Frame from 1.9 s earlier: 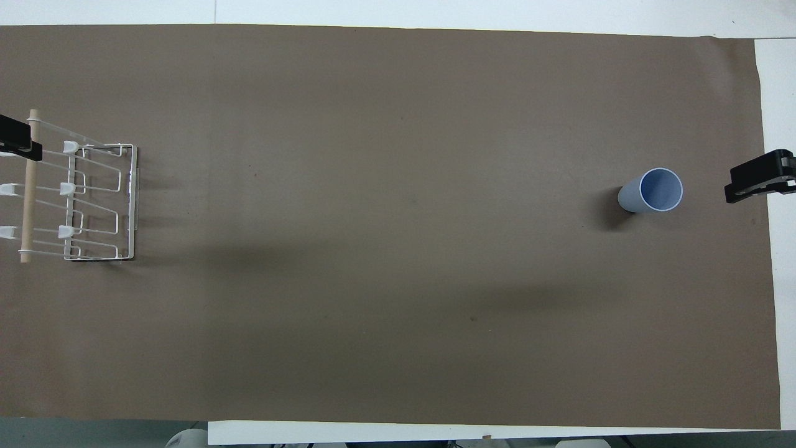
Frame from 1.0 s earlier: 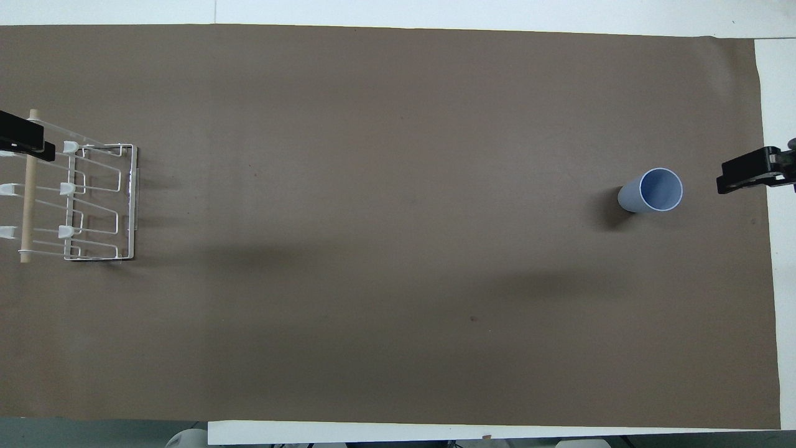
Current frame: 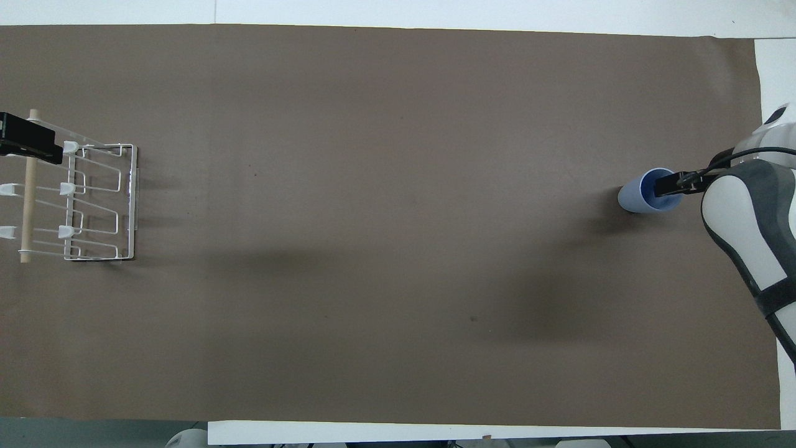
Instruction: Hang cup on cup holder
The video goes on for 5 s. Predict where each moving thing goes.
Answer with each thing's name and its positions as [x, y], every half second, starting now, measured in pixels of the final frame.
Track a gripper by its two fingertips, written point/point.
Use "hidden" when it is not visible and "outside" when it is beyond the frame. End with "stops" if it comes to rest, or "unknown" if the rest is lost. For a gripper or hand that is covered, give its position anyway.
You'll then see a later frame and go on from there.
blue plastic cup: [652, 192] [652, 192] [653, 192] [651, 196] [594, 200] [485, 177] [387, 169] [344, 171] [343, 171] [336, 175] [337, 175]
robot's left gripper: [52, 155]/outside [51, 157]/outside [46, 157]/outside [17, 157]/outside [24, 157]/outside [24, 158]/outside [60, 151]/outside [226, 141]/[197, 201] [282, 130]/[272, 195] [325, 149]/[314, 211] [332, 146]/[323, 206]
robot's right gripper: [704, 187]/[657, 191] [687, 183]/[652, 187] [670, 189]/[667, 190] [677, 192]/[675, 192] [620, 199]/[618, 199] [500, 192]/[498, 191] [390, 197]/[388, 195] [372, 190]/[370, 188] [366, 194]/[365, 191] [360, 197]/[359, 195] [361, 197]/[359, 195]

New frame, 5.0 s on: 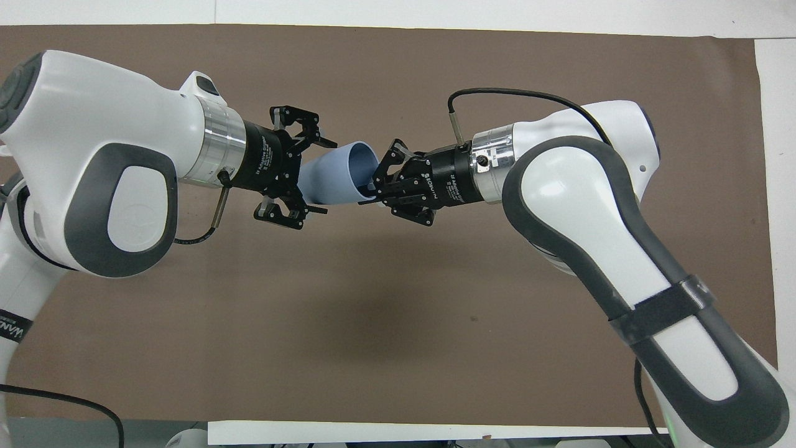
blue plastic cup: [337, 175] [340, 173] [338, 173] [320, 173] hidden hidden hidden [21, 111] [29, 114] [35, 117] hidden
robot's left gripper: [330, 146]/[321, 206] [343, 148]/[336, 201] [341, 147]/[335, 200] [316, 150]/[310, 200] [184, 143]/[173, 191] [8, 83]/outside [30, 80]/[2, 119] [38, 93]/[13, 131] [46, 96]/[20, 134] [50, 100]/[25, 137] [61, 112]/[37, 148]
robot's right gripper: [360, 197]/[359, 195] [361, 195]/[360, 193] [361, 196]/[358, 191] [403, 193]/[378, 153] [550, 173]/[504, 148] [757, 174]/[693, 154] [794, 194]/[717, 187] outside/[723, 193] outside/[747, 195] stops

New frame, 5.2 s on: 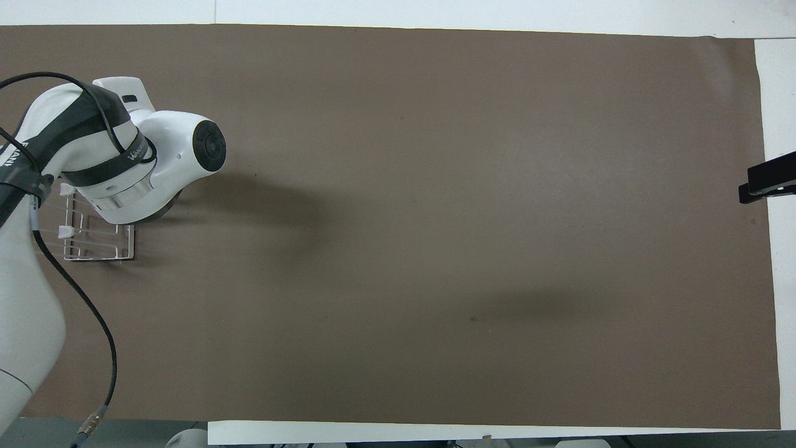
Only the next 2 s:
robot's left gripper: [63, 110]/[35, 151] [29, 88]/outside [22, 100]/outside [67, 124]/[6, 160] [68, 145]/outside

